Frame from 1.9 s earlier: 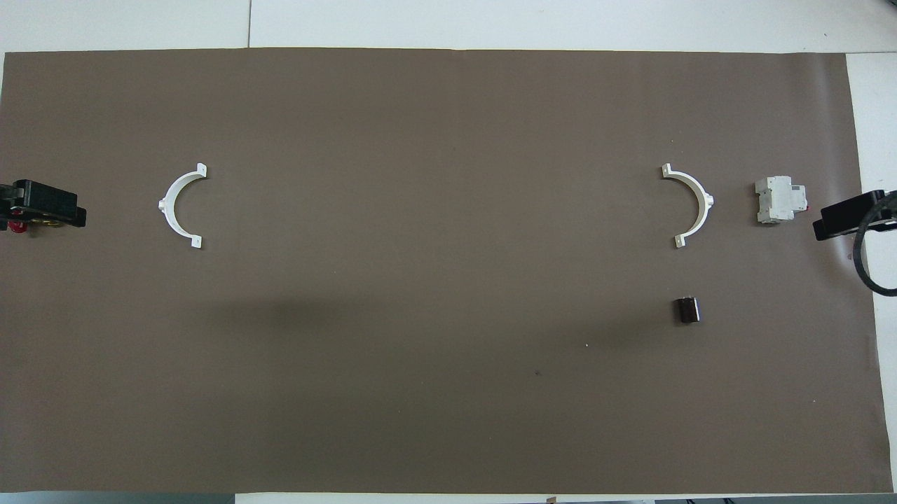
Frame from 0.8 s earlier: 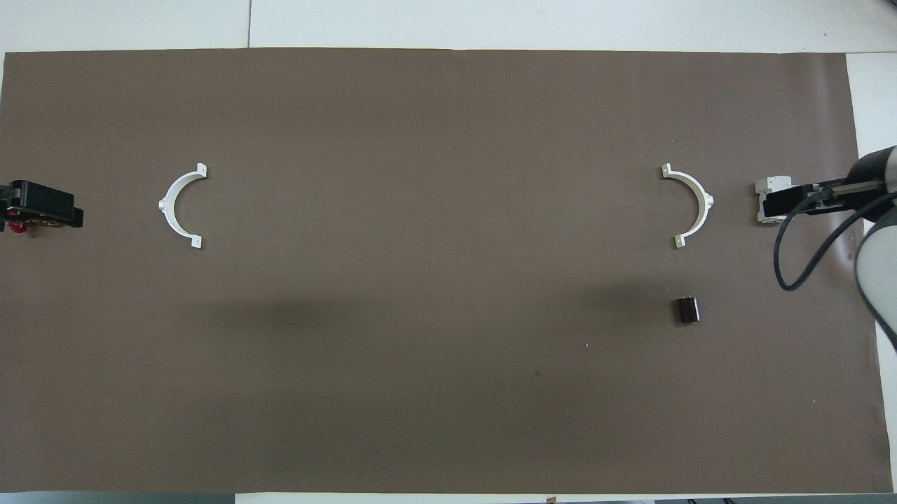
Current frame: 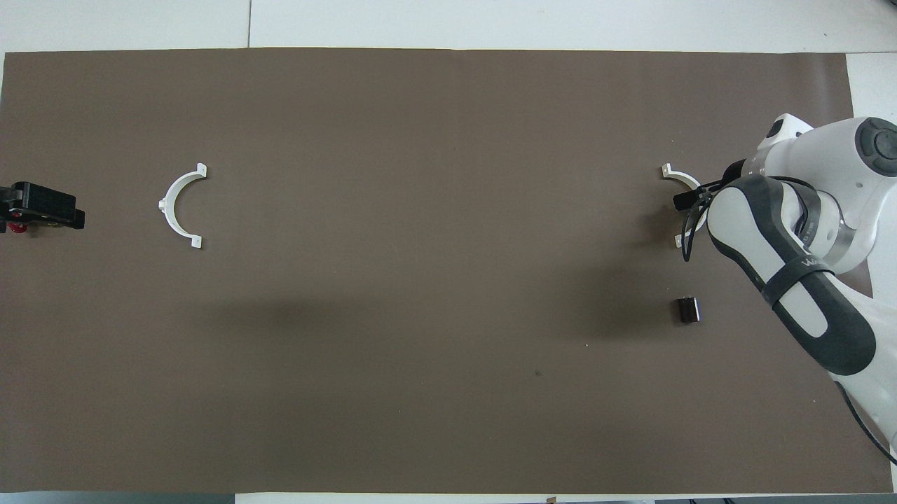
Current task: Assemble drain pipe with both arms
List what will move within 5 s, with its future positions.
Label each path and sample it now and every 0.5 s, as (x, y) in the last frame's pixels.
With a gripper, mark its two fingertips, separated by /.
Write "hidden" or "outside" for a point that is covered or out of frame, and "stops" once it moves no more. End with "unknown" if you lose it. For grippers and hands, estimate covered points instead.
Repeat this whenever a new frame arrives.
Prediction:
white half-ring pipe clamp: (690, 206) (690, 206) (690, 206) (685, 206) (558, 192) (480, 208) (456, 226) stops
robot's left gripper: (74, 219)/outside (74, 218)/outside (73, 214)/outside (80, 208)/(8, 213) (88, 209)/(17, 213) (110, 199)/(46, 201) (146, 190)/(91, 193) (167, 193)/(117, 196) (161, 198)/(148, 198) (166, 200)/(162, 201) (180, 202)/(139, 204)
robot's right gripper: (723, 190)/(679, 202) (720, 190)/(685, 200) (718, 194)/(692, 201) (706, 197)/(696, 200) (589, 171)/(577, 173) (491, 207)/(480, 208) (476, 222)/(464, 224) (509, 197)/(471, 201) (707, 154)/(642, 151) (861, 199)/(780, 195) (866, 235)/(788, 234)

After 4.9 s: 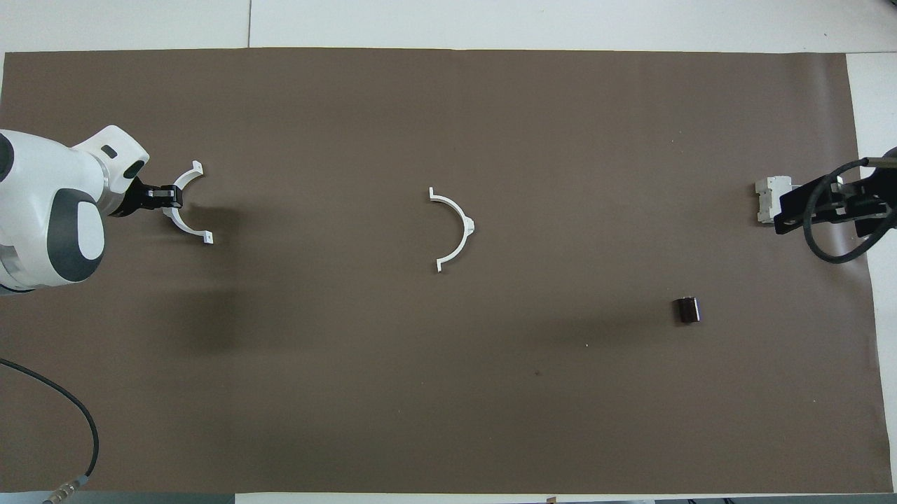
white half-ring pipe clamp: (185, 203) (186, 206) (197, 202) (280, 198) (358, 204) (394, 214) (409, 228) stops
robot's left gripper: (177, 201)/(143, 203) (180, 209)/(154, 211) (189, 199)/(178, 200) (268, 188)/(256, 190) (361, 209)/(351, 211) (387, 220)/(376, 221) (397, 231)/(387, 232) stops
robot's right gripper: (860, 233)/(783, 231) (889, 240)/(808, 240) (884, 234)/(805, 236) (890, 233)/(811, 236) (888, 233)/(810, 236) (888, 231)/(809, 235) stops

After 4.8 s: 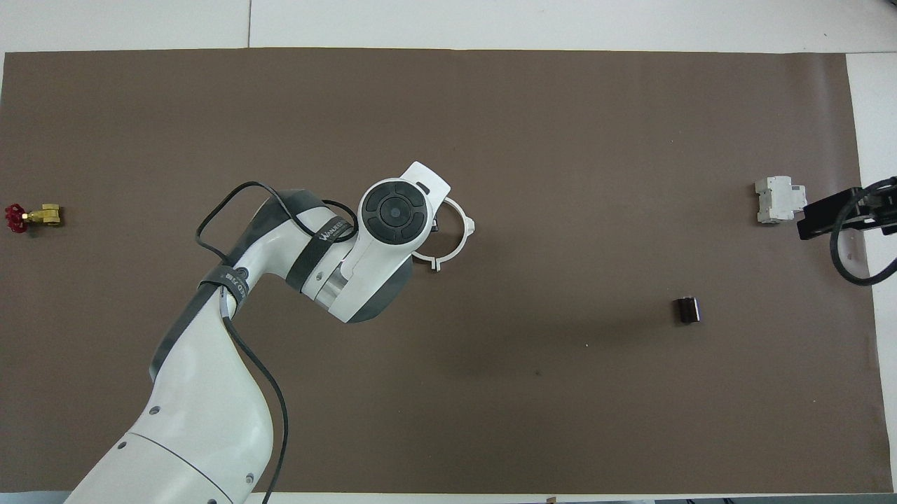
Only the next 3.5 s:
robot's left gripper: (400, 229)/(390, 231) (412, 227)/(381, 232) (353, 186)/(301, 199) (213, 190)/(153, 200) (104, 204)/(35, 213) (31, 208)/outside (30, 212)/outside unknown

